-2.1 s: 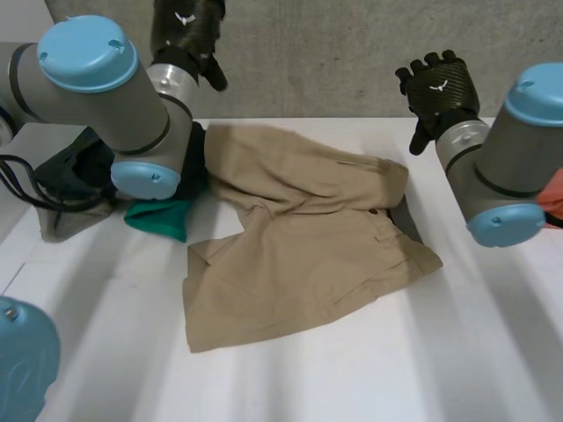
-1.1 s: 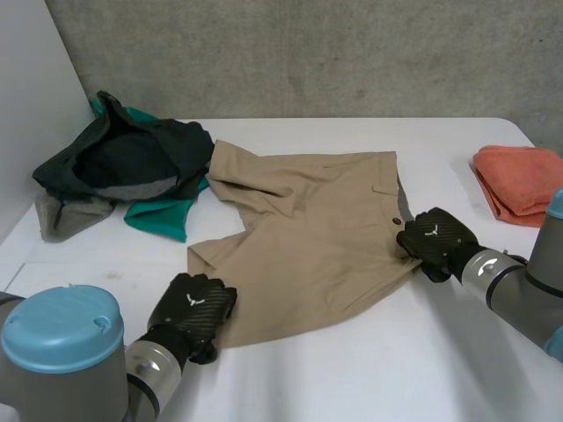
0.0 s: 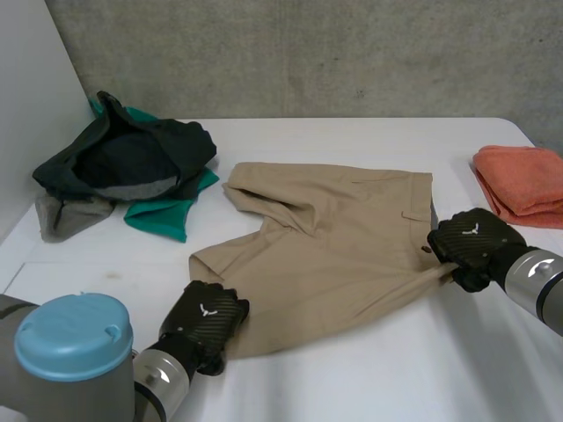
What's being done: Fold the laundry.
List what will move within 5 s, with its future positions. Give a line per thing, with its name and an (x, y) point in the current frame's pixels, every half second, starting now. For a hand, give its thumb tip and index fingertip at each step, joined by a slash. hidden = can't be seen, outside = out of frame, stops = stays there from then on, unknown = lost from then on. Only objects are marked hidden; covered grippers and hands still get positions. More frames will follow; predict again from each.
tan shorts: (317, 255) (326, 252) (336, 248) (338, 234) (330, 205) (333, 247) (340, 312) (337, 312) (335, 309) stops
left robot hand: (216, 367)/(244, 309) (226, 299)/(248, 246) (235, 230)/(252, 182) (238, 203)/(253, 157) (231, 239)/(249, 193) (214, 337)/(238, 285) (220, 350)/(255, 284) (238, 277)/(270, 224) (232, 269)/(255, 231) (206, 289)/(227, 246) (207, 319)/(239, 245)
right robot hand: (461, 281)/(433, 240) (468, 254)/(444, 215) (475, 227)/(454, 189) (470, 218)/(450, 181) (446, 236)/(423, 199) (482, 300)/(442, 259) (521, 352)/(469, 306) (505, 335)/(461, 289) (499, 329)/(459, 282) (497, 332)/(458, 286) (497, 325)/(461, 279)

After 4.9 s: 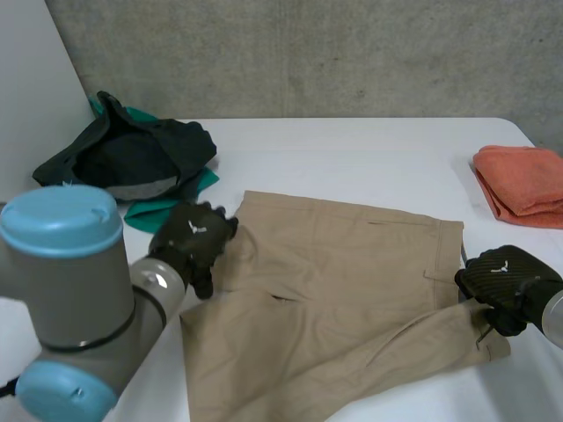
tan shorts: (331, 309) (339, 297) (339, 297) (341, 276) (343, 254) (359, 245) (380, 255) (343, 264) (341, 266) (341, 266) (334, 266)
left robot hand: (204, 295)/(234, 223) (218, 419)/(259, 332) (214, 420)/(256, 339) (232, 338)/(267, 260) (250, 254)/(278, 180) (255, 215)/(277, 138) (240, 232)/(261, 145) (236, 206)/(252, 113) (305, 287)/(318, 217) (307, 232)/(342, 137) (306, 244)/(346, 152)
right robot hand: (498, 325)/(460, 280) (495, 322)/(464, 277) (495, 323)/(464, 277) (481, 298)/(452, 244) (468, 274)/(441, 211) (479, 249)/(457, 191) (490, 232)/(466, 191) (346, 256)/(291, 186) (395, 284)/(364, 219) (407, 262)/(367, 181) (370, 323)/(331, 246)

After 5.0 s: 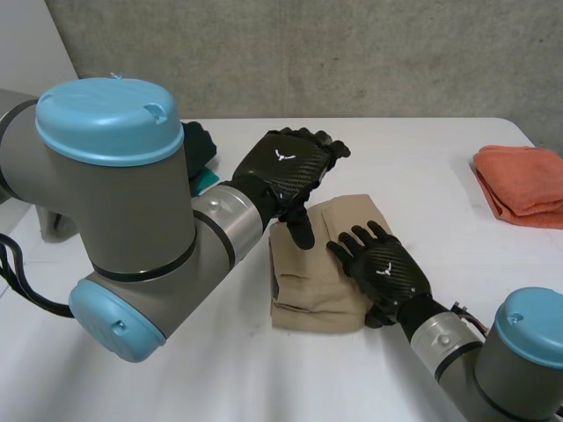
tan shorts: (334, 266) (330, 244) (468, 129) (526, 101) (530, 129) (535, 157) (536, 169) stops
dark navy shorts: (128, 156) (128, 156) (128, 156) (128, 156) (128, 156) (128, 156) (206, 191) (335, 249) (380, 265) (367, 252) (354, 240)
left robot hand: (306, 244)/(346, 152) (296, 237)/(332, 146) (316, 216)/(356, 117) (287, 195)/(321, 105) (226, 174)/(248, 104) (165, 153)/(174, 103) (216, 165)/(225, 124) (342, 198)/(359, 160) (364, 216)/(384, 180) (316, 225)/(336, 189) (269, 234)/(288, 199)
right robot hand: (370, 323)/(331, 246) (369, 270)/(346, 226) (506, 145)/(492, 105) (539, 118)/(524, 71) (503, 156)/(482, 95) (467, 194)/(439, 118) (464, 219)/(436, 137) (484, 235)/(460, 154) (466, 236)/(441, 160) (422, 227)/(394, 161) (378, 217)/(348, 162)

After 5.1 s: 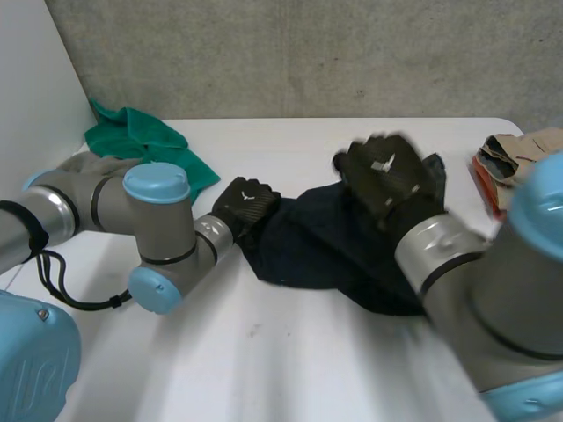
dark navy shorts: (352, 237) (410, 178) (414, 176) (410, 196) (369, 212) (328, 227) (296, 239) (300, 236) (303, 233) (311, 242) (328, 276)
left robot hand: (259, 236)/(278, 200) (235, 154)/(259, 81) (240, 176)/(263, 66) (261, 231)/(261, 169) (244, 178)/(243, 110) (227, 124)/(224, 51) (213, 98)/(210, 21) (210, 179)/(216, 108) (207, 260)/(222, 194) (208, 333)/(230, 273) (222, 335)/(243, 280)
right robot hand: (369, 215)/(339, 162) (479, 75)/(446, 31) outside (491, 62)/(461, 16) (461, 87)/(443, 27) (431, 112)/(425, 39) (408, 141)/(411, 60) (418, 188)/(410, 121) (427, 236)/(410, 181) (445, 284)/(416, 239) (471, 298)/(434, 254)

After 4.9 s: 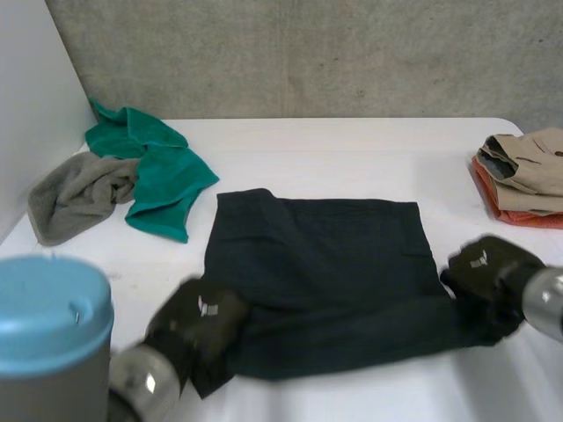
dark navy shorts: (330, 288) (321, 229) (321, 234) (374, 246) (339, 251) (340, 254) (340, 255) (333, 241) (327, 228) (444, 167) (537, 131)
left robot hand: (222, 369)/(245, 309) (224, 197)/(234, 163) (220, 195)/(236, 135) (224, 243)/(245, 158) (220, 235)/(241, 145) (265, 261)/(282, 183) (301, 277)/(316, 208) (299, 255)/(320, 182) (298, 233)/(325, 156) (320, 234)/(363, 144) (346, 238)/(403, 134)
right robot hand: (488, 325)/(446, 277) (400, 189)/(386, 161) (422, 230)/(396, 187) (489, 242)/(473, 209) (281, 280)/(257, 251) (347, 270)/(322, 219) (398, 261)/(372, 194) (384, 254)/(362, 199) (370, 247)/(351, 204) (474, 181)/(453, 143) (556, 138)/(535, 99)

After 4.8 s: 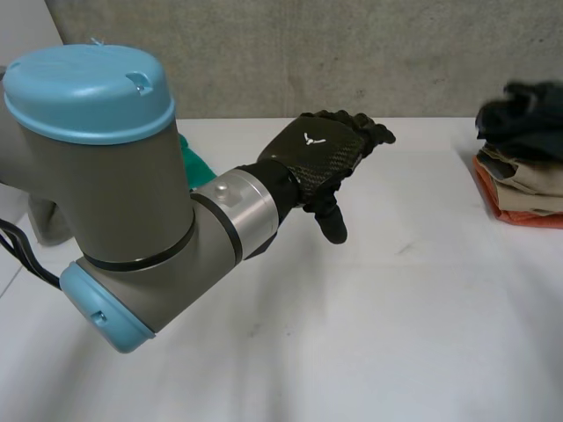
dark navy shorts: (532, 123) (543, 144) (538, 167) stops
green towel: (155, 171) (155, 171) (155, 171) (153, 171) (201, 197) (261, 228) (321, 259) (339, 229) (352, 185) (374, 165) (387, 176)
left robot hand: (338, 238)/(391, 138) (358, 238)/(421, 129) (182, 164)/(204, 81) (148, 185)/(159, 143) (168, 208)/(184, 167) (188, 224)/(213, 174) (209, 240)/(241, 181) (213, 249)/(246, 184) (211, 244)/(234, 188) (209, 246)/(227, 187) (211, 266)/(240, 180)
right robot hand: (554, 132)/(530, 97) (558, 148)/(541, 103) (527, 134)/(483, 55) (463, 234)/(422, 154) (430, 299)/(386, 218) (406, 348)/(356, 264) (383, 397)/(325, 309) (389, 275)/(351, 204) (413, 130)/(392, 78) (451, 67)/(435, 25) (475, 75)/(460, 37)

